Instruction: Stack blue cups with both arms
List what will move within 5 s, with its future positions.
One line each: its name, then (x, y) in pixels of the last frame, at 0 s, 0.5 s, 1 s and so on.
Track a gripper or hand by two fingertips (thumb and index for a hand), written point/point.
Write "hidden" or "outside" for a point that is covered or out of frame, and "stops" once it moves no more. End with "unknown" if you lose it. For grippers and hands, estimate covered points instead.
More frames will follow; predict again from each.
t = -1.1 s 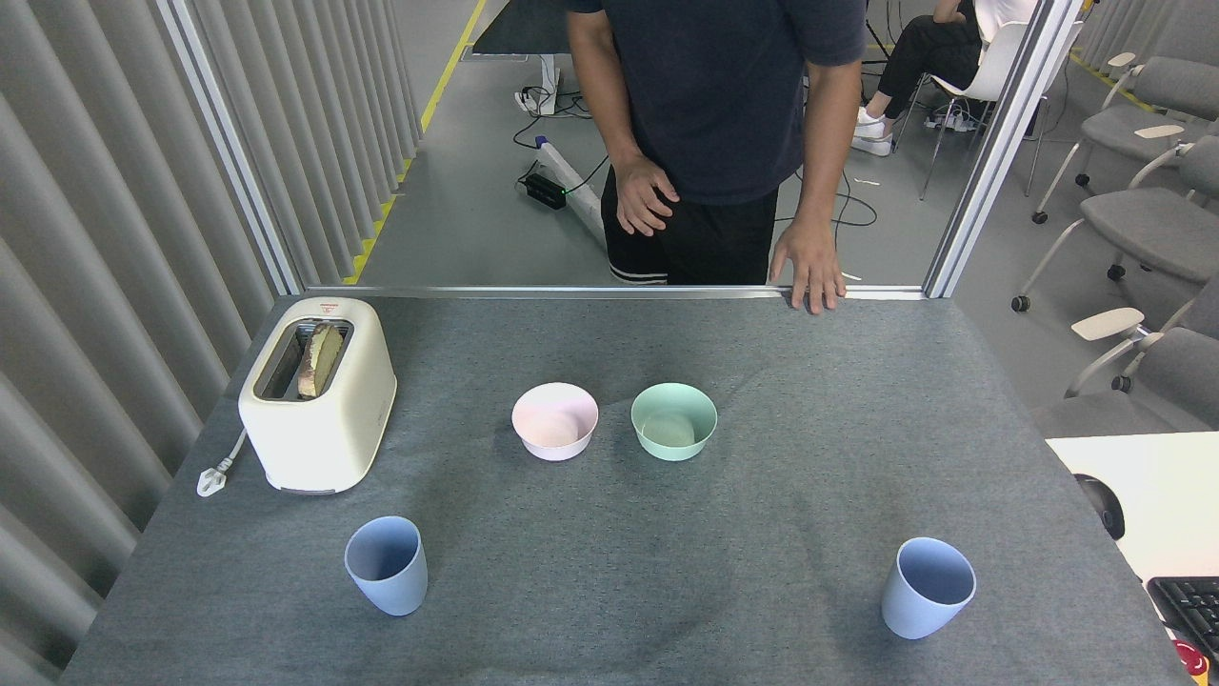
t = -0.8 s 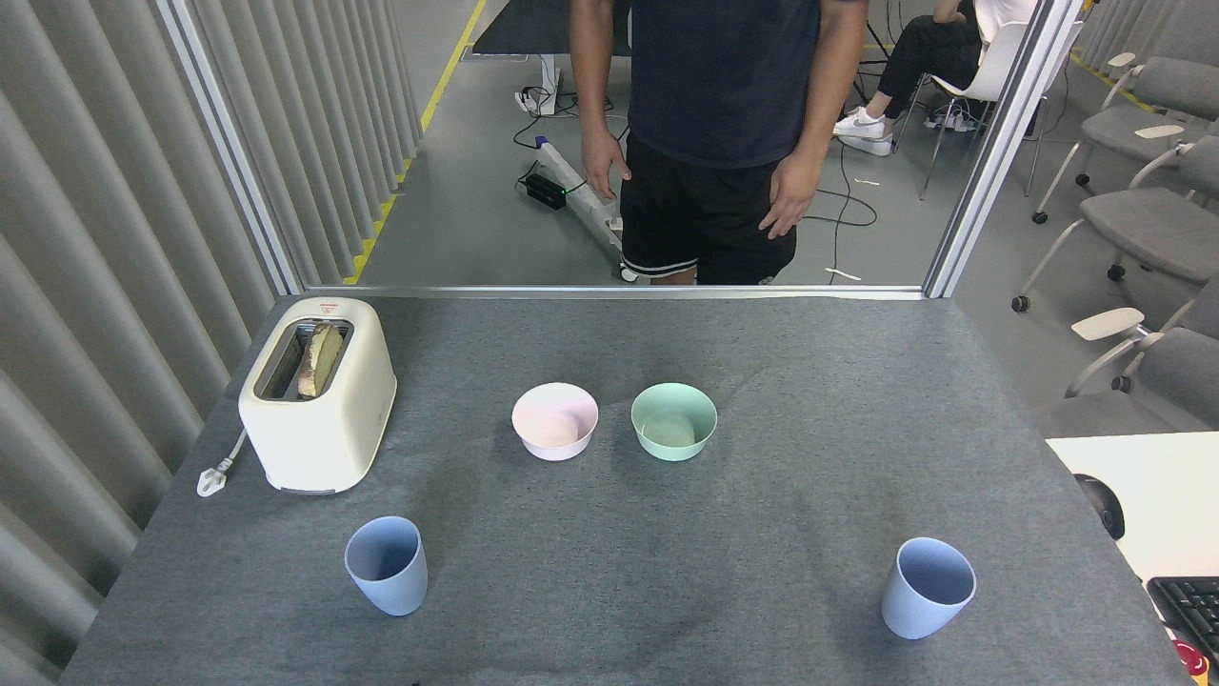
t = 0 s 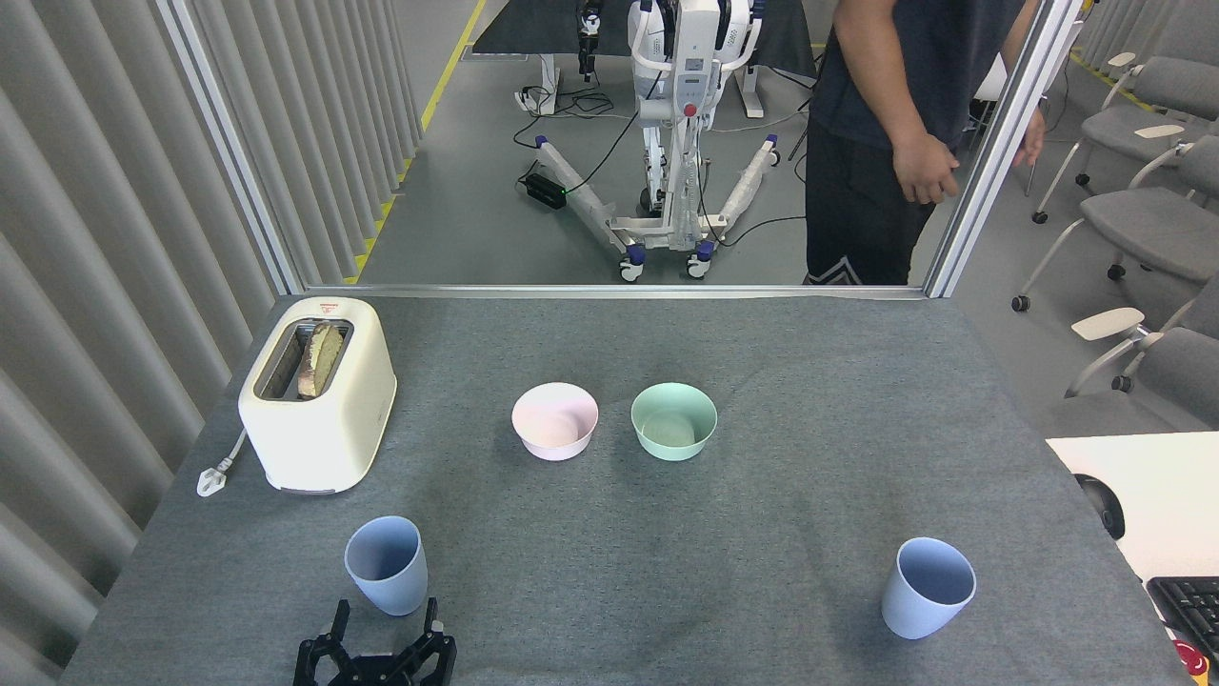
blue cup: (387, 566) (387, 566) (381, 555) (511, 596) (630, 627) (629, 618) (617, 620) (627, 633) stops
human hand on the left: (958, 166)/(952, 192) (983, 283)/(977, 293) outside (1196, 223)/(1189, 236) (1135, 193)/(1122, 213) (1044, 199)/(1021, 221) (1038, 218)/(1011, 237) (1071, 182)/(1044, 199) (1085, 169)/(1058, 187) (1110, 178)/(1083, 199) (1111, 179)/(1083, 200)
robot's left gripper: (339, 601)/(421, 596) (342, 568)/(421, 562) (364, 551)/(404, 547) (502, 599)/(544, 610) (617, 595)/(656, 615) (592, 596)/(666, 633) (566, 608)/(642, 638) (539, 638)/(618, 670) (398, 668)/(483, 680) (297, 670)/(383, 660) (295, 661)/(381, 651)
robot's right gripper: outside outside outside outside outside outside outside outside outside outside outside/(891, 674)

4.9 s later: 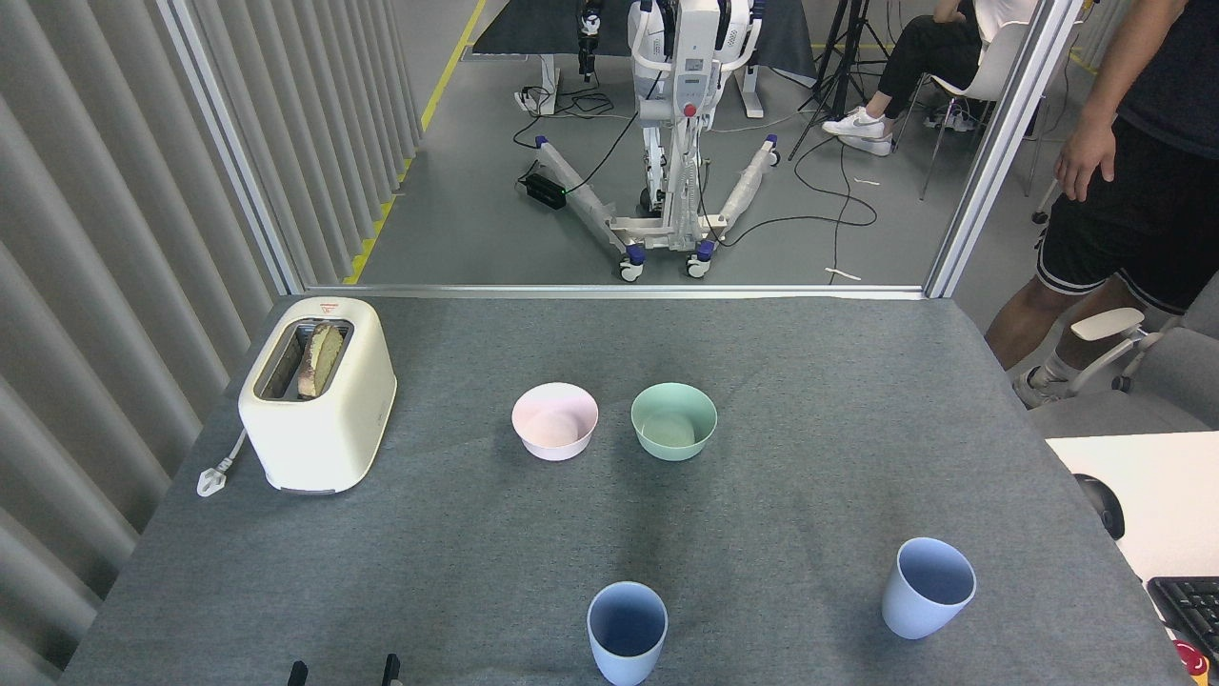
blue cup: (928, 587) (928, 587) (927, 585) (926, 579) (829, 491) (651, 500) (599, 560) (606, 580) (621, 588) (638, 591) (628, 610)
human hand on the left: (1110, 179)/(1082, 200) (1112, 179)/(1085, 199) (1103, 181)/(1075, 200) (1070, 179)/(1042, 197) (1030, 198)/(1005, 217) (1007, 211)/(986, 229) (1008, 213)/(986, 233) (1011, 211)/(987, 231) (1019, 209)/(995, 230) (1032, 202)/(1007, 223) (1054, 181)/(1026, 201)
robot's right gripper: outside (990, 633)/(907, 622) (966, 601)/(886, 594) (936, 577)/(897, 574) (855, 478)/(818, 483) (653, 476)/(616, 496) (618, 553)/(578, 576) (621, 567)/(580, 590) (633, 576)/(592, 599) (678, 571)/(601, 609) (664, 560)/(585, 602)

